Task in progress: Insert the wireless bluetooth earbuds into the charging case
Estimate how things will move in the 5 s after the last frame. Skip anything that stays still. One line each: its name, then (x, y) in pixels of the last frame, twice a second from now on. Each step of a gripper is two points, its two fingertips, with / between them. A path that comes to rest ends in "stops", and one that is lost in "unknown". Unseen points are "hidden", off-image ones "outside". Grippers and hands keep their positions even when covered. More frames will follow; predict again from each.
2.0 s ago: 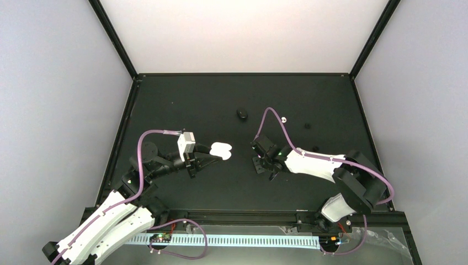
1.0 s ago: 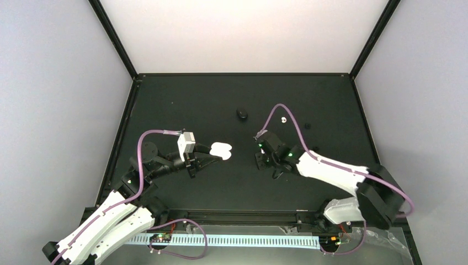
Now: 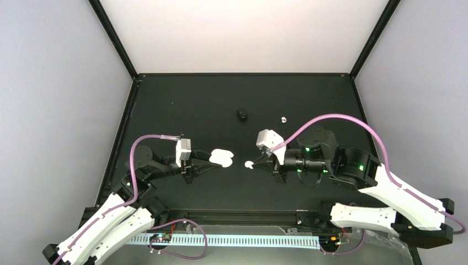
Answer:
white charging case: (222, 158) (224, 160) (224, 164) stops
white earbud: (249, 165) (234, 167) (232, 168) (231, 170) stops
right gripper: (252, 163)/(252, 167) (237, 165)/(238, 168) (235, 166)/(235, 169) (235, 167)/(235, 170) (234, 167)/(235, 170) (233, 166)/(233, 170) (233, 164)/(233, 172) (238, 161)/(238, 173) (259, 136)/(268, 151) (278, 119)/(286, 134) (284, 107)/(287, 122)

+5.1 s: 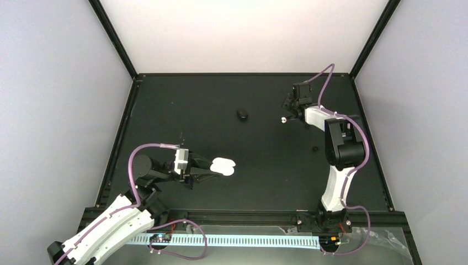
white earbud: (284, 119) (284, 119) (284, 121) (281, 124) (277, 127) (274, 128) (273, 128) (273, 128) (274, 128) stops
right gripper: (284, 105)/(287, 119) (276, 107)/(285, 118) (276, 111)/(285, 123) (275, 116)/(285, 129) (273, 122)/(283, 135) (269, 125)/(281, 138) (266, 123)/(279, 134) (262, 122)/(274, 132) (265, 124)/(275, 132) (269, 124)/(276, 132) (274, 124)/(277, 131)

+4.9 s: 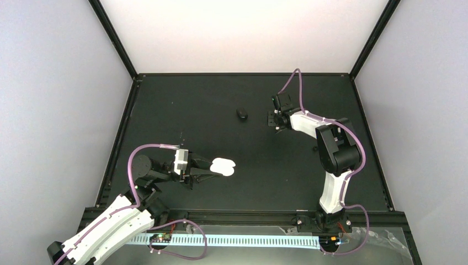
white earbud: (277, 127) (278, 128) (278, 128) (278, 128) hidden (264, 137) (251, 157) (239, 162) (232, 170) (226, 175) (222, 172)
right gripper: (274, 124)/(277, 131) (275, 125)/(278, 131) (276, 125)/(279, 131) (276, 125)/(279, 131) (276, 123)/(278, 128) (266, 134)/(267, 138) (253, 154)/(254, 157) (240, 159)/(241, 162) (233, 167)/(235, 170) (227, 172)/(229, 175) (224, 170)/(225, 173)

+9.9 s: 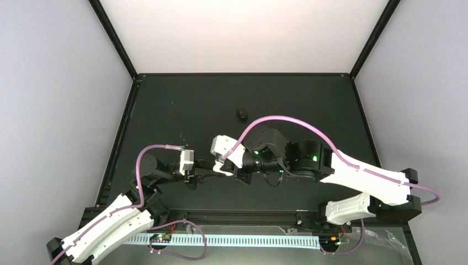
white charging case: (224, 167) (224, 166) (223, 166) (222, 166) (222, 166) (222, 167) (222, 168) (221, 170) (221, 171) (221, 171) (219, 135)
left gripper: (223, 166)/(223, 175) (223, 166)/(223, 174) (221, 165)/(221, 174) (221, 165)/(221, 174) (221, 165)/(221, 174) (220, 166)/(220, 175) (220, 167)/(220, 176) (219, 168)/(219, 176) (219, 168)/(219, 176) (219, 168)/(219, 176) (218, 131)/(220, 139)
right gripper: (221, 167)/(222, 170) (229, 161)/(230, 164) (227, 162)/(228, 165) (222, 165)/(223, 167) (222, 165)/(222, 167) (232, 147)/(234, 150) (233, 150)/(234, 153) (230, 158)/(231, 160) (231, 157)/(231, 162) (237, 146)/(234, 167) (249, 156)/(257, 171)

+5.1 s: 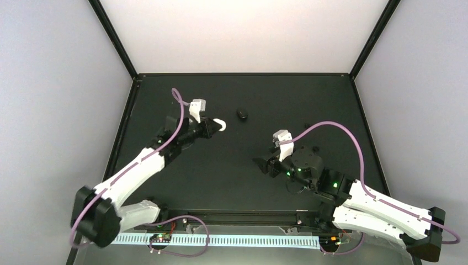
white charging case: (219, 124) (216, 130) (210, 124) (204, 119) stops
left gripper: (218, 121)/(220, 128) (216, 125)/(218, 132) (210, 120)/(212, 126) (203, 113)/(206, 120) (193, 105)/(198, 118) (189, 109)/(187, 125) (196, 120)/(192, 139) (199, 119)/(194, 139) stops
right gripper: (253, 159)/(263, 172) (252, 162)/(263, 175) (251, 163)/(263, 176) (250, 164)/(262, 176) (247, 156)/(257, 168) (240, 119)/(245, 132) (238, 107)/(242, 121) (238, 108)/(243, 120) (239, 110)/(243, 119) (246, 119)/(250, 128) (255, 155)/(260, 165)

